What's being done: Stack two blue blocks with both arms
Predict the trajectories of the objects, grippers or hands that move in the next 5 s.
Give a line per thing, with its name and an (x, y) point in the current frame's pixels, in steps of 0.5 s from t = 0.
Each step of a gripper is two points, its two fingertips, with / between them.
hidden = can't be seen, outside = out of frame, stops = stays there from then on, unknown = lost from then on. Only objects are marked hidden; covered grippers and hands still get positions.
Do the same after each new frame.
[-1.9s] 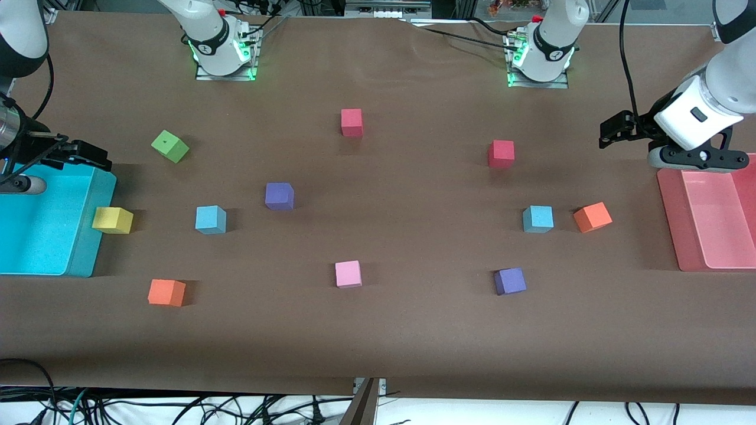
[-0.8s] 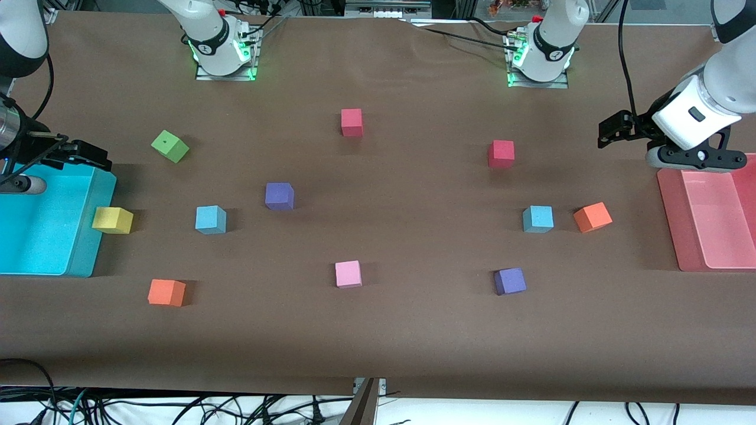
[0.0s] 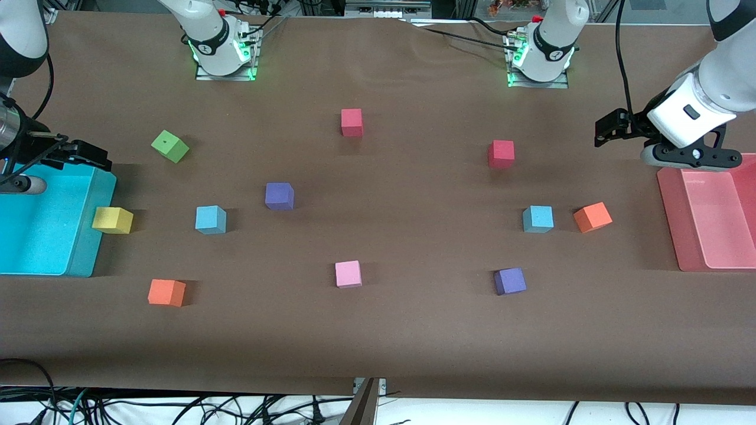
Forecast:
light blue block: (210, 220) (210, 220) (210, 220) (210, 220) (210, 220) (210, 220) (210, 220) (210, 220) (210, 220) (210, 220) (231, 219)
robot's right gripper: (65, 165)/(108, 167) (65, 165)/(108, 167) (65, 165)/(108, 167) (65, 165)/(108, 167) (105, 178)/(147, 176) (161, 210)/(197, 205) (183, 219)/(216, 216) (189, 220)/(221, 216) (193, 219)/(223, 216) (200, 218)/(218, 216) (197, 219)/(214, 217)

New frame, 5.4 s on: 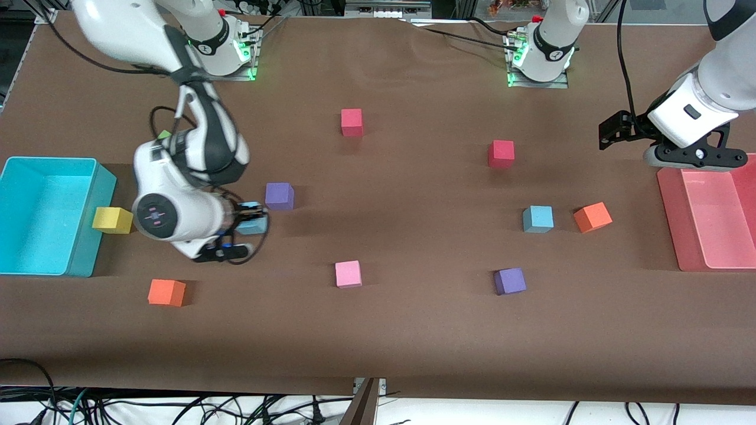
light blue block: (250, 218) (312, 211) (374, 203) (389, 195) stops
robot's right gripper: (239, 215)/(256, 214) (327, 199)/(345, 199) (370, 194)/(387, 194) (380, 186)/(397, 185) (380, 188)/(400, 187) (379, 190)/(409, 187) (361, 185)/(393, 180) (315, 198)/(346, 182) (304, 227)/(329, 204) (328, 220)/(343, 192) (355, 216)/(365, 186)

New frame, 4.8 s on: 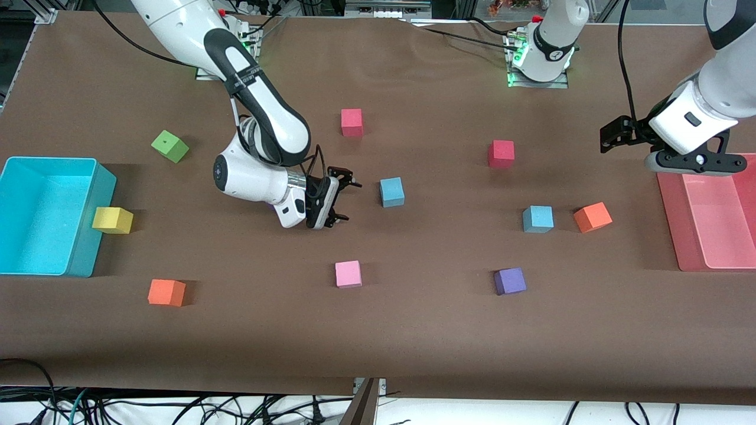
light blue block: (537, 218) (537, 218) (537, 218) (537, 218) (537, 218) (531, 216) (509, 206) (486, 197) (442, 179) (402, 170) (394, 178)
robot's left gripper: (604, 148)/(650, 151) (583, 170)/(624, 173) (555, 203)/(591, 206) (537, 218)/(569, 221) (523, 212)/(554, 214) (519, 214)/(549, 217) (524, 217)/(542, 218) (506, 202)/(525, 204) (426, 168)/(446, 167) (387, 161)/(405, 160) (387, 174)/(405, 171)
robot's right gripper: (346, 217)/(358, 187) (362, 213)/(368, 183) (365, 212)/(369, 181) stops

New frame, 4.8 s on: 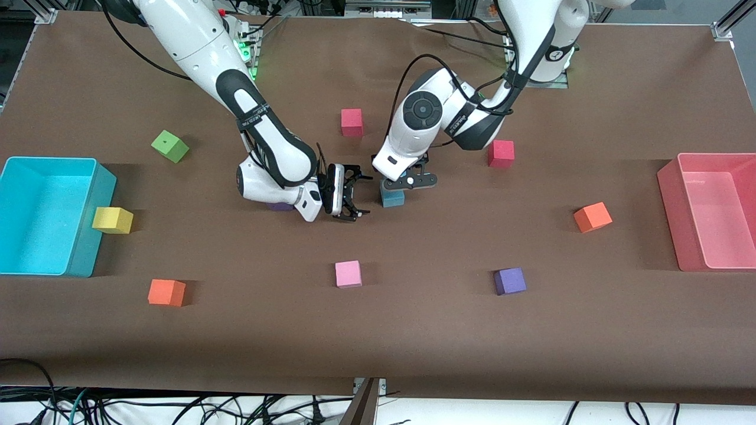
robot's left gripper: (385, 170)/(403, 168) (384, 177)/(401, 173) (383, 179)/(400, 176) (383, 179)/(400, 175) (379, 181)/(401, 176) (374, 185)/(404, 178) (416, 193)/(450, 186) (515, 184)/(553, 181) (581, 167)/(625, 170) (597, 159)/(642, 162) (599, 158)/(644, 161)
robot's right gripper: (368, 210)/(371, 180) (368, 210)/(371, 180) (368, 210)/(371, 180) (368, 210)/(370, 179) (368, 210)/(370, 179) (365, 210)/(366, 179) (353, 211)/(353, 180) (262, 188)/(263, 153) (203, 181)/(230, 160) (171, 207)/(211, 203) (82, 187)/(123, 192)

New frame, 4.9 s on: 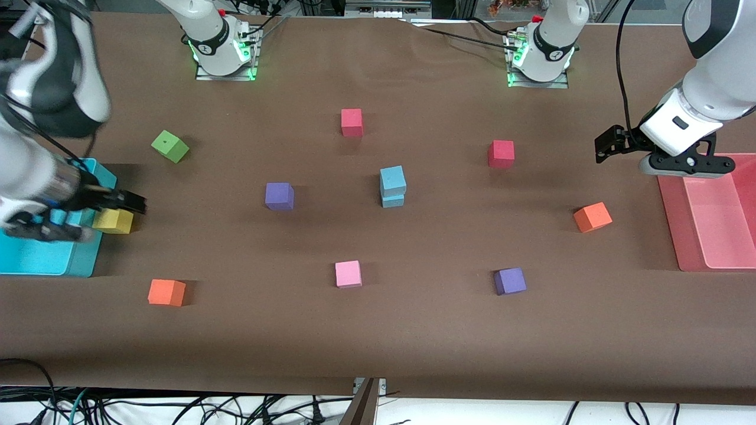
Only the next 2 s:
robot's left gripper: (599, 159)/(643, 161) (599, 156)/(644, 159) (608, 142)/(655, 144) (608, 146)/(655, 147) (613, 148)/(660, 149)
robot's right gripper: (103, 206)/(144, 210) (49, 141)/(94, 147) (50, 156)/(94, 160) stops

